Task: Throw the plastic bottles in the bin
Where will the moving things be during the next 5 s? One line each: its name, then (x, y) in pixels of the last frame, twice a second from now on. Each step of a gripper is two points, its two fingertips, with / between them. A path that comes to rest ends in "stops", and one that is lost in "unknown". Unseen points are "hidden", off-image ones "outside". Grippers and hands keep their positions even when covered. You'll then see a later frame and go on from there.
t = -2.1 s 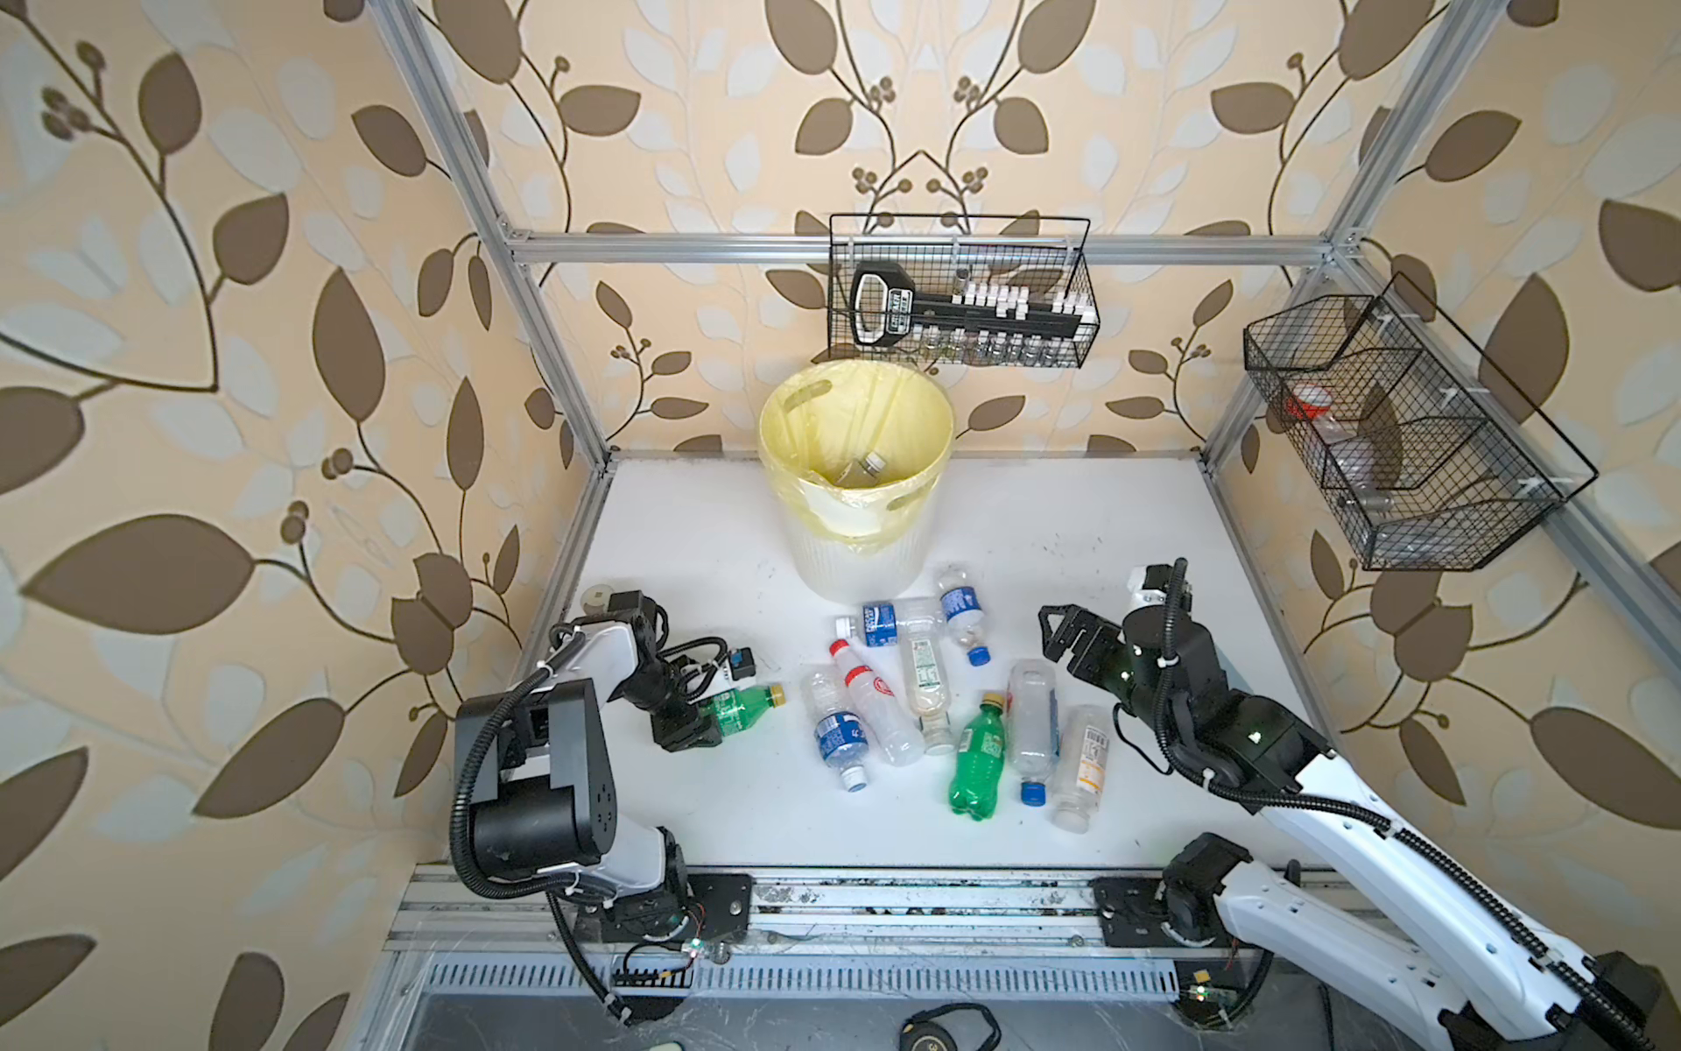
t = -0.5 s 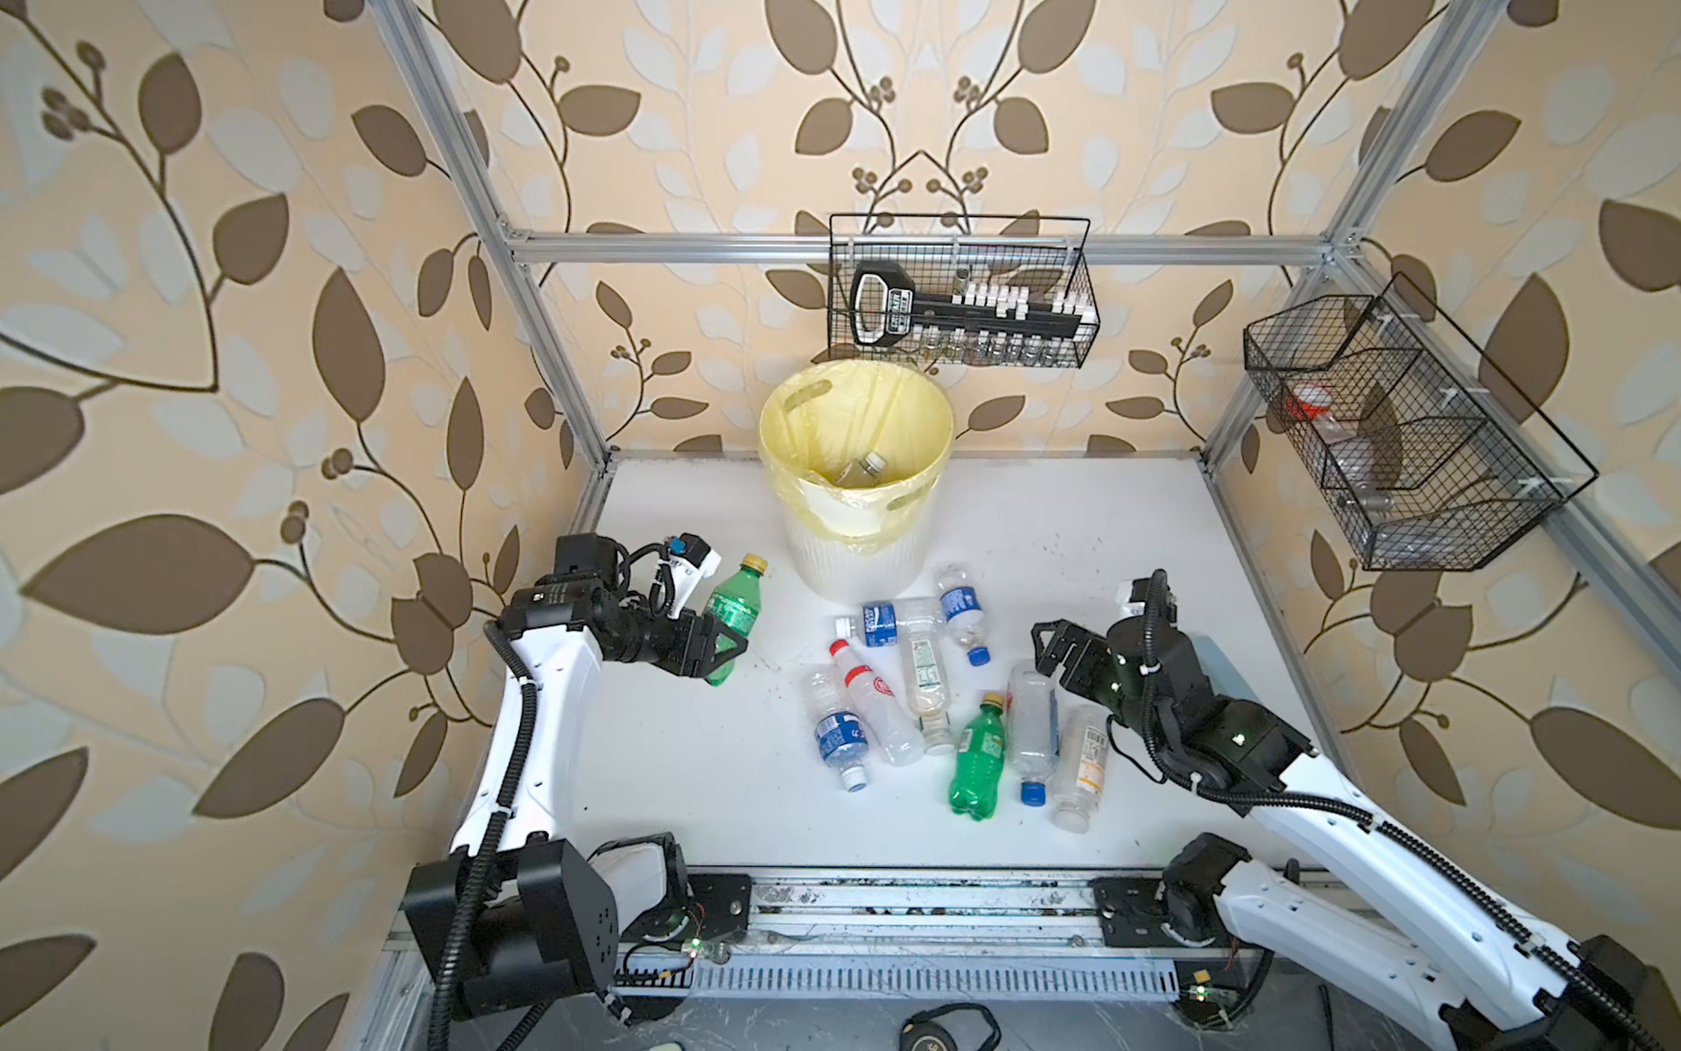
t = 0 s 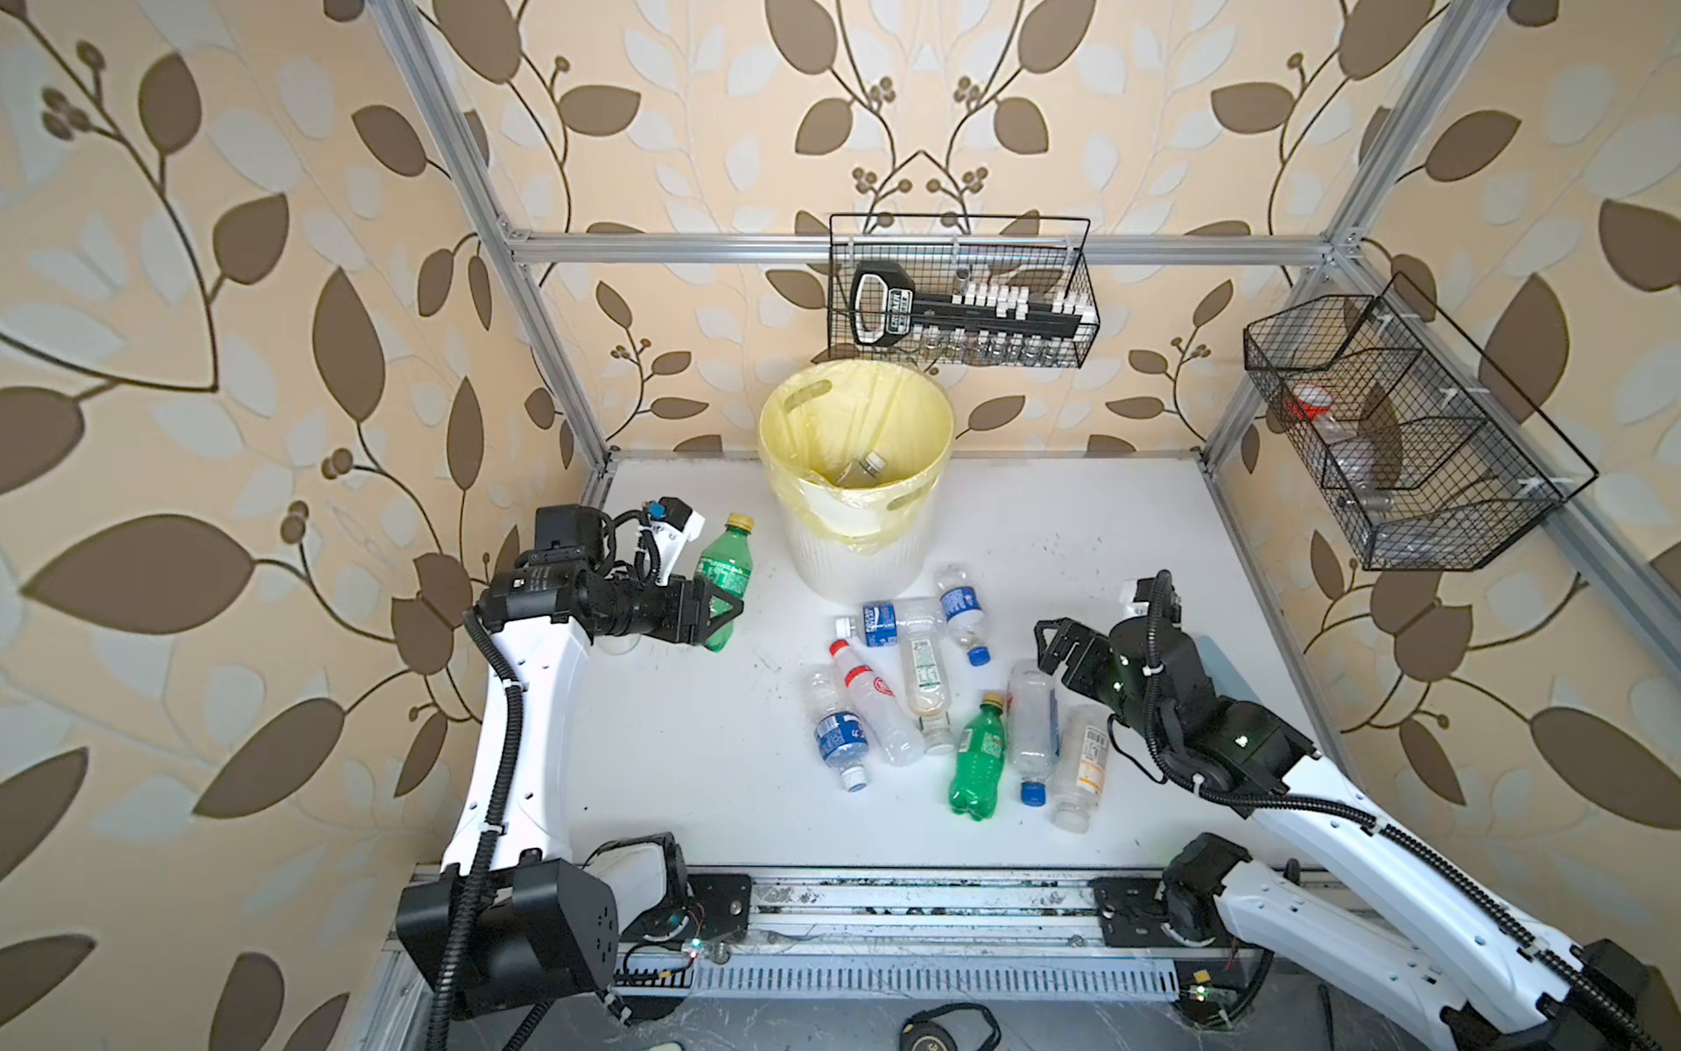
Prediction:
green bottle with yellow cap: (722, 578) (706, 541) (689, 524) (748, 456) (817, 428) hidden hidden hidden hidden hidden hidden
robot's left gripper: (708, 600)/(739, 606) (696, 549)/(729, 551) (680, 544)/(714, 543) (684, 487)/(717, 484) (754, 410)/(813, 408) (681, 428)/(757, 438) (688, 519)/(759, 530) (695, 581)/(762, 599) (711, 630)/(772, 651) (713, 642)/(772, 667) (711, 646)/(769, 672)
robot's right gripper: (1039, 627)/(1098, 655) (1040, 626)/(1100, 654) (1048, 622)/(1107, 651) (1044, 620)/(1103, 649) (1053, 620)/(1111, 650) (1063, 621)/(1120, 655) (1072, 635)/(1133, 672) (1080, 664)/(1146, 700) (1045, 686)/(1114, 713) (1055, 717)/(1121, 748) (1056, 729)/(1114, 758)

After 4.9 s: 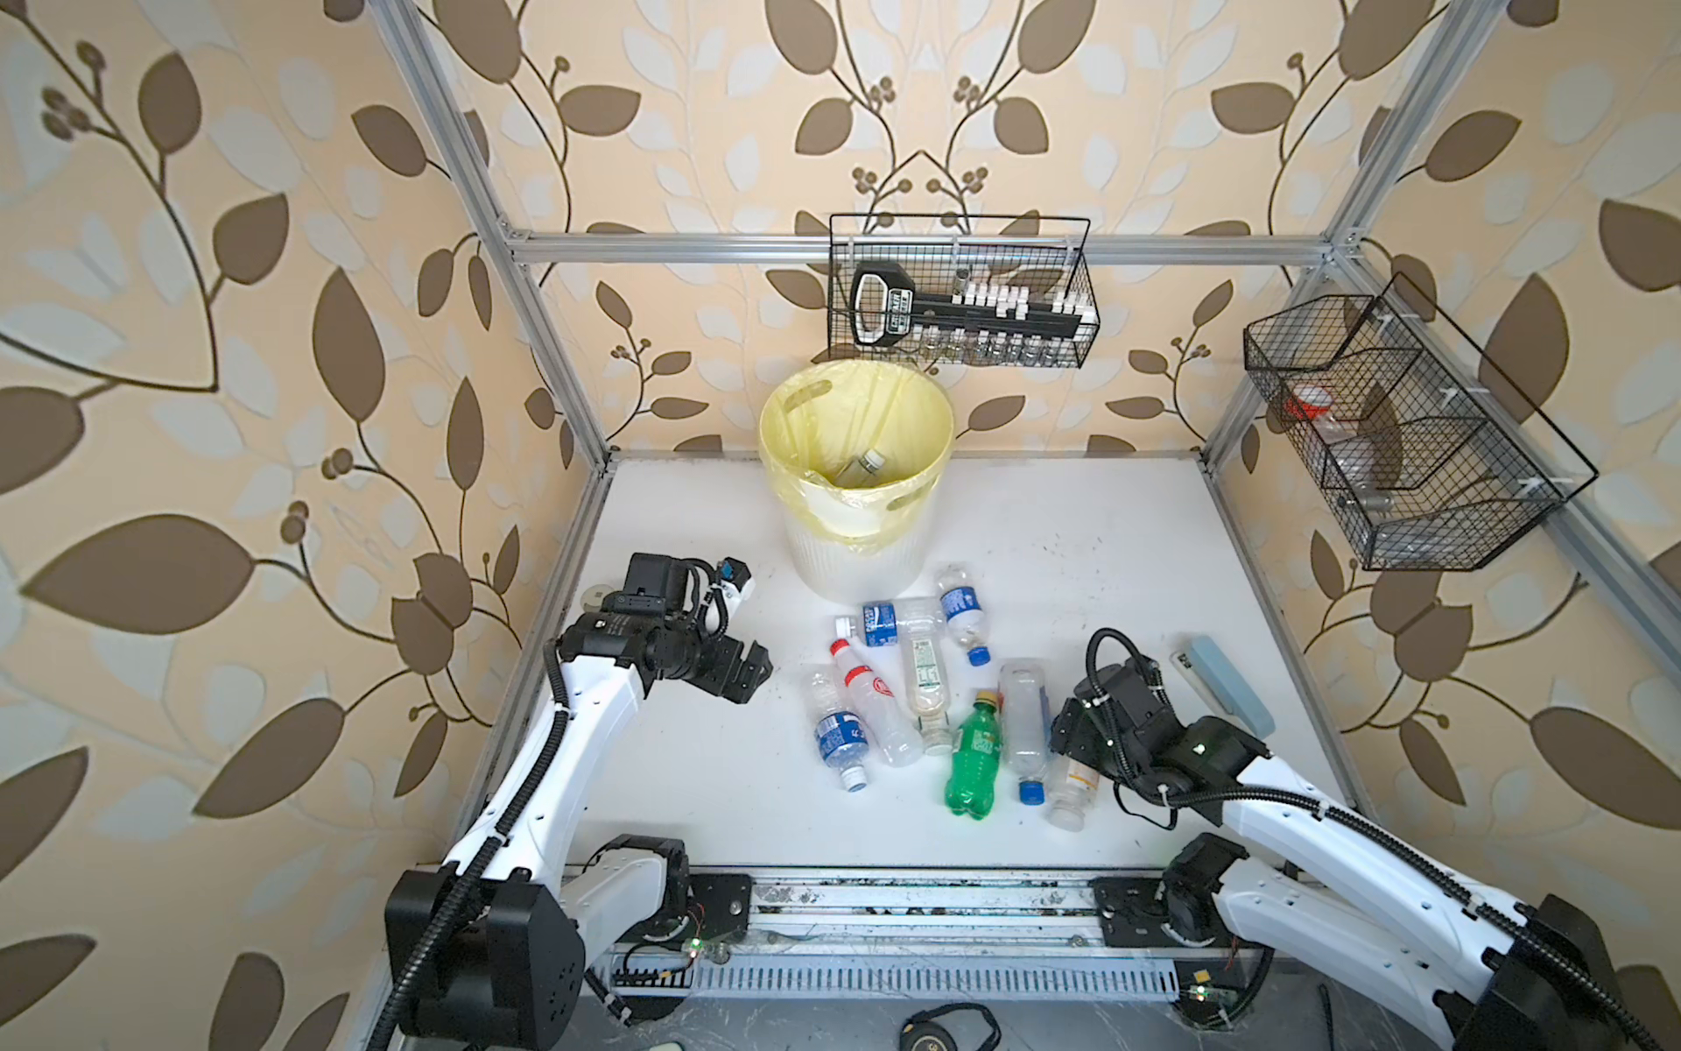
clear bottle with peach label: (1080, 767) (1080, 767) (1080, 770) (1083, 767) (1084, 747) (1078, 704) (1055, 637) (1033, 575) (1050, 562) (1056, 544) (986, 504)
robot's right gripper: (1055, 726)/(1114, 756) (1062, 736)/(1113, 763) (1065, 743)/(1110, 767) (1072, 742)/(1107, 762) (1078, 721)/(1111, 741) (1071, 673)/(1102, 692) (1042, 611)/(1069, 627) (1011, 532)/(1039, 545) (1009, 476)/(1037, 489) (1059, 532)/(1083, 545) (982, 438)/(1009, 452)

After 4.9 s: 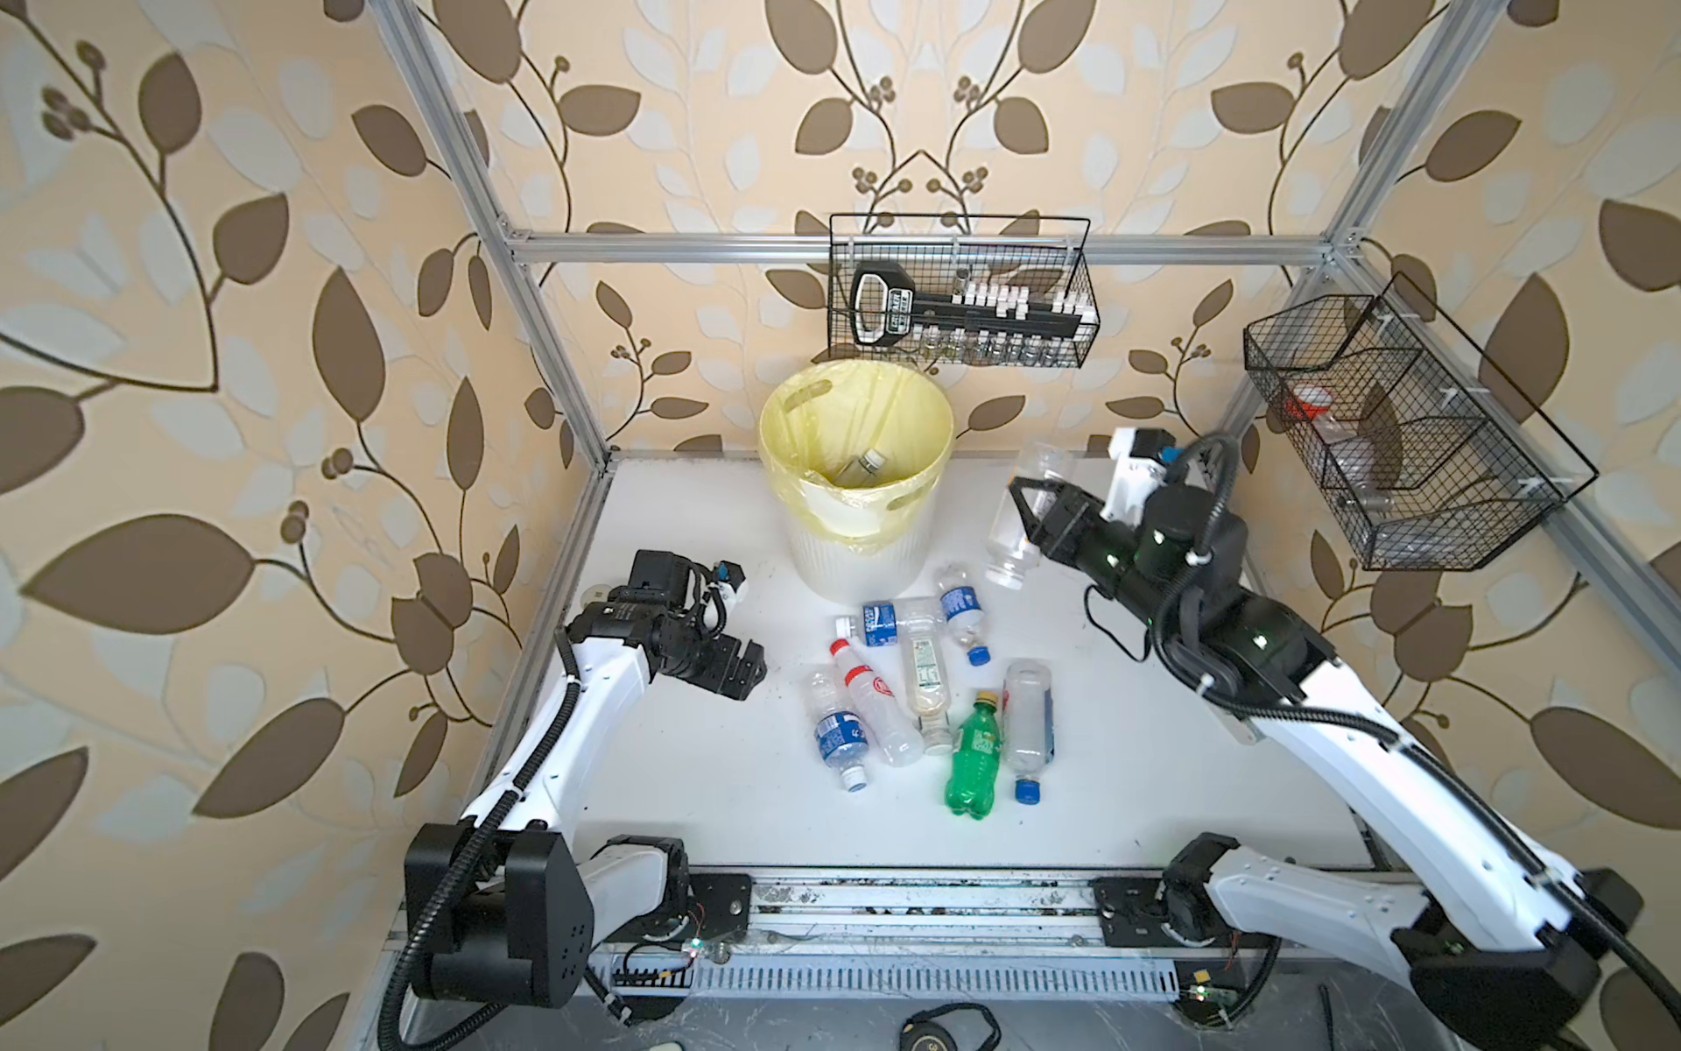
clear bottle with peach label: (1024, 515) (830, 460) (844, 476) stops
robot's left gripper: (703, 653)/(762, 674) (698, 654)/(757, 673) (701, 656)/(760, 674) (699, 656)/(758, 673) (702, 658)/(759, 675) (706, 652)/(764, 667) (715, 616)/(775, 624) (729, 622)/(788, 628) (727, 640)/(785, 651) (719, 653)/(777, 669) (718, 652)/(776, 670)
robot's right gripper: (1015, 484)/(1042, 497) (862, 345)/(926, 365) (943, 420)/(1005, 433) (977, 516)/(1038, 531) (1010, 567)/(1071, 586) (1036, 605)/(1094, 629) (1058, 625)/(1117, 654) (1047, 658)/(1110, 685) (1024, 683)/(1088, 708) (1014, 689)/(1071, 711) (1011, 693)/(1062, 712)

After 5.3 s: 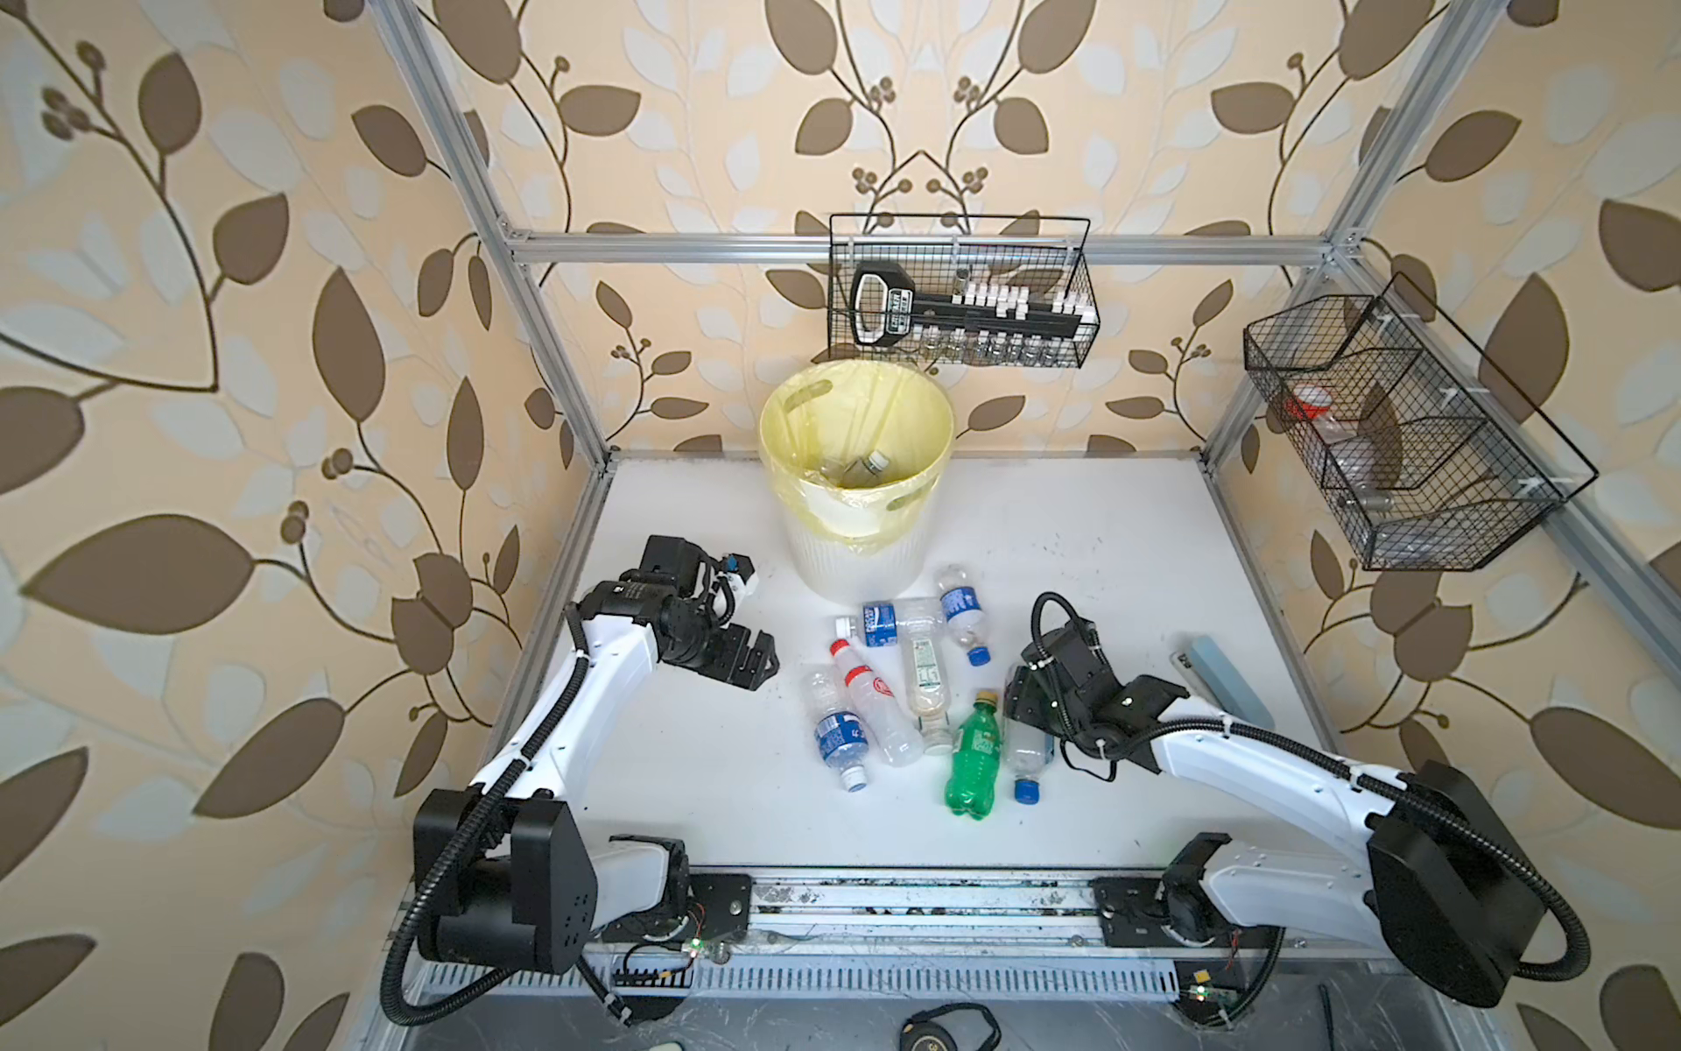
blue-capped bottle with red and blue label: (1027, 728) (1031, 724) (1040, 718) (1040, 675) (1038, 596) (1049, 532) (1068, 530) (1011, 471) (878, 453) (853, 471) (854, 473)
robot's right gripper: (1009, 692)/(1056, 711) (1012, 692)/(1046, 705) (1026, 681)/(1061, 695) (1028, 640)/(1060, 652) (1025, 570)/(1054, 579) (1050, 479)/(1078, 485) (1067, 496)/(1093, 498) (1021, 482)/(1050, 482) (853, 313)/(925, 319) (959, 412)/(1028, 415) (988, 516)/(1054, 526)

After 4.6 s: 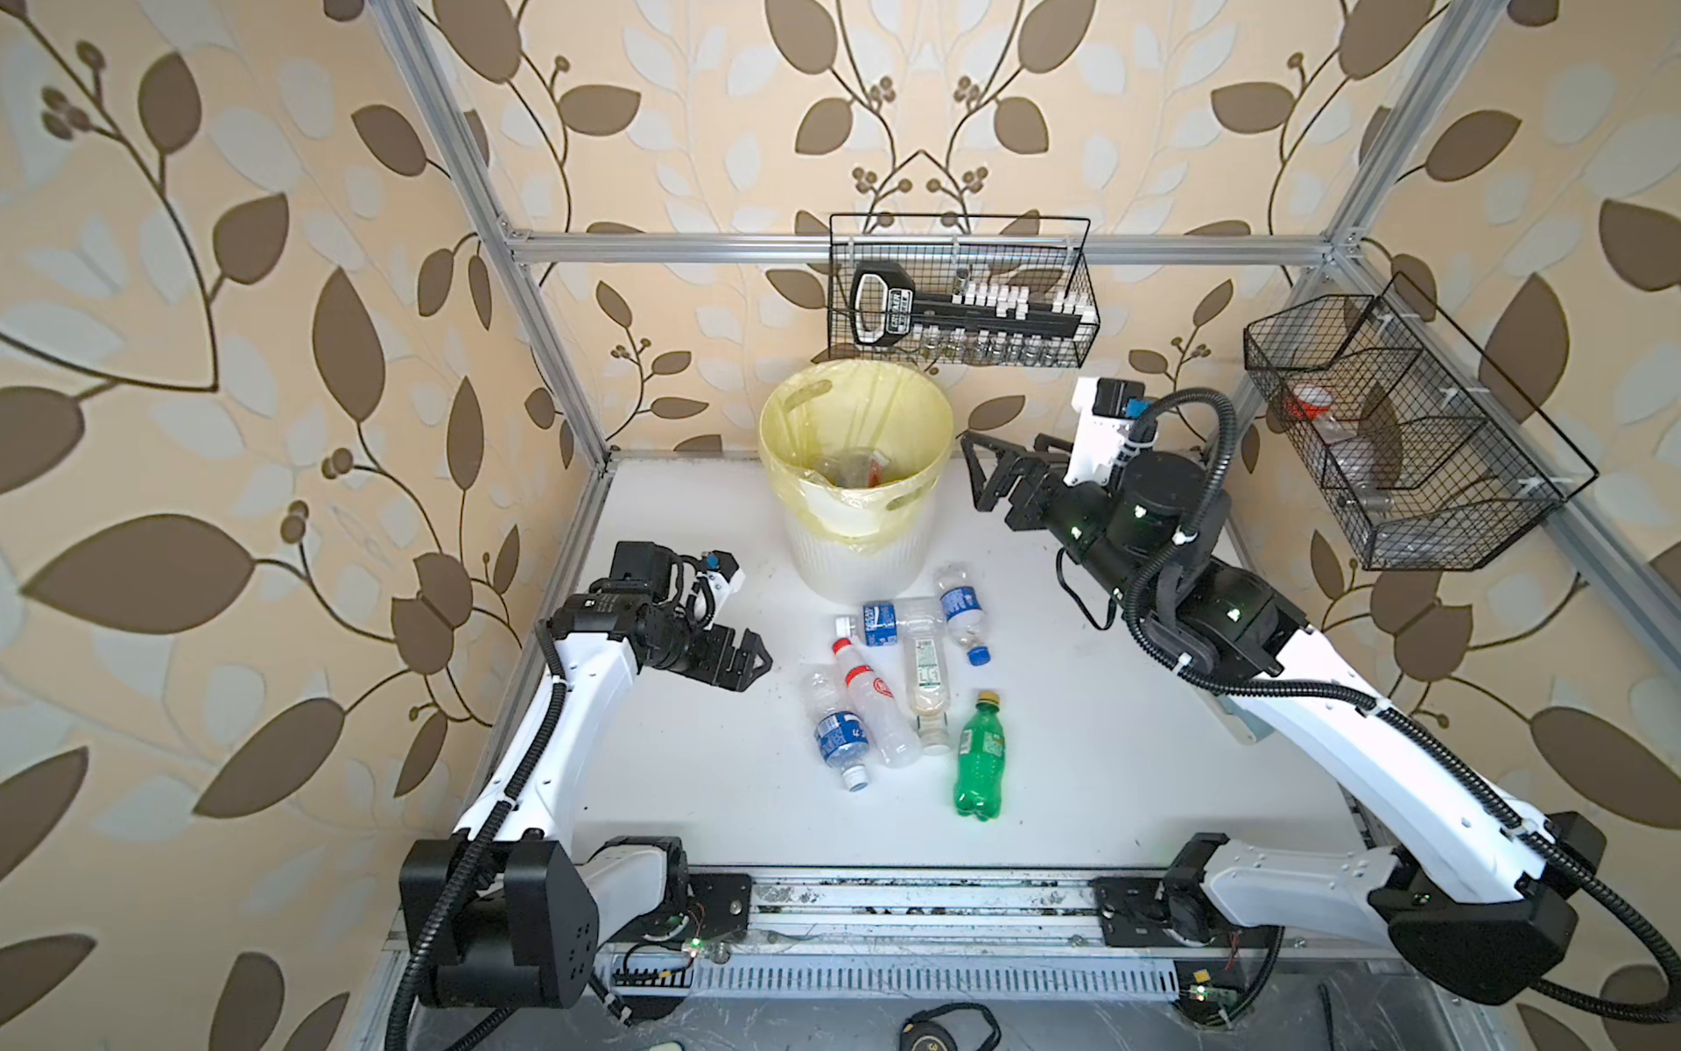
robot's left gripper: (712, 648)/(769, 665) (720, 653)/(776, 660) (724, 668)/(789, 663) (729, 683)/(797, 669) (759, 693)/(827, 684) (767, 698)/(835, 692) stops
robot's right gripper: (966, 437)/(1034, 441) (1001, 523)/(1066, 535) (1035, 550)/(1099, 569) (1053, 564)/(1117, 587) (1071, 581)/(1133, 609) (1077, 596)/(1136, 627) (1087, 599)/(1146, 632) (1100, 596)/(1158, 632) (1102, 603)/(1162, 639) (1113, 603)/(1173, 641) (1116, 607)/(1174, 647)

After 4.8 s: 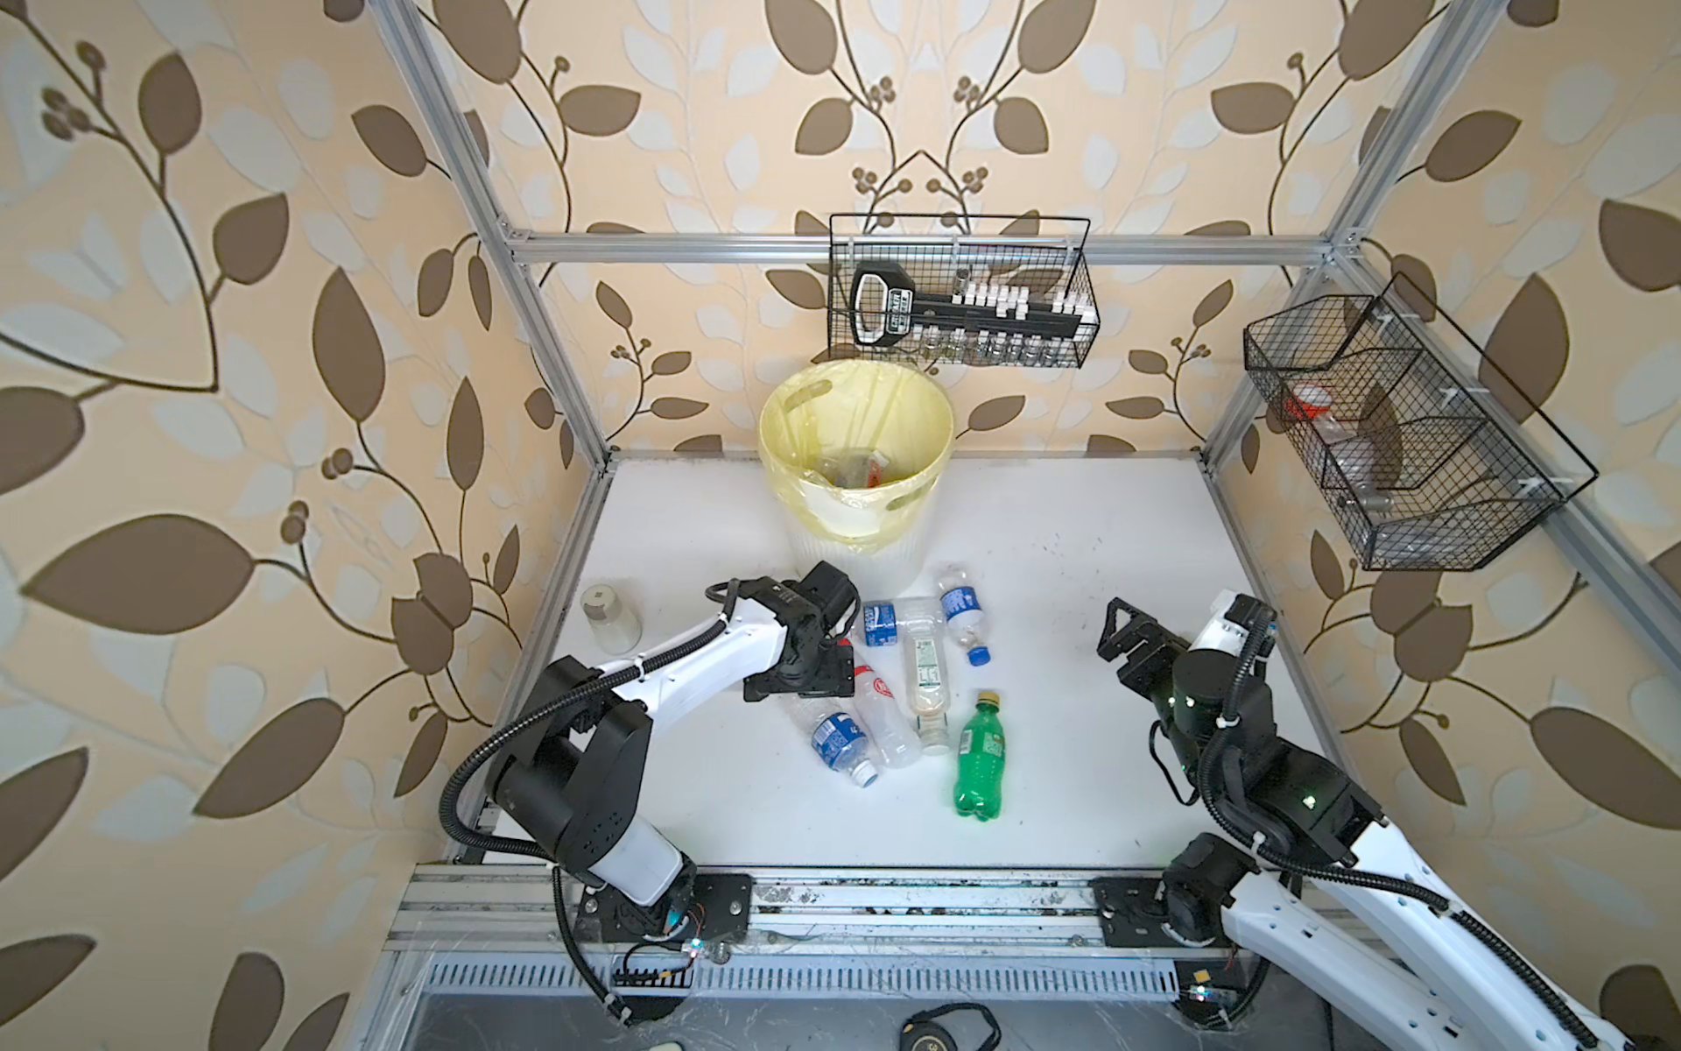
white-capped bottle with blue label: (830, 730) (827, 741) (821, 746) (804, 729) (786, 713) (758, 672) (740, 635) (689, 564) (666, 523) (673, 493) (765, 472)
robot's left gripper: (771, 690)/(839, 687) (771, 720)/(839, 707) (779, 737)/(844, 727) (792, 727)/(830, 722) (759, 698)/(796, 689) (734, 648)/(773, 642) (722, 620)/(761, 616) (682, 552)/(713, 537) (665, 518)/(683, 494) (642, 475)/(665, 455) (701, 401)/(729, 383)
robot's right gripper: (1114, 603)/(1172, 642) (1123, 609)/(1180, 649) (1123, 614)/(1180, 655) (1128, 616)/(1186, 658) (1133, 616)/(1190, 658) (1134, 623)/(1190, 666) (1085, 645)/(1145, 681) (1047, 656)/(1110, 686) stops

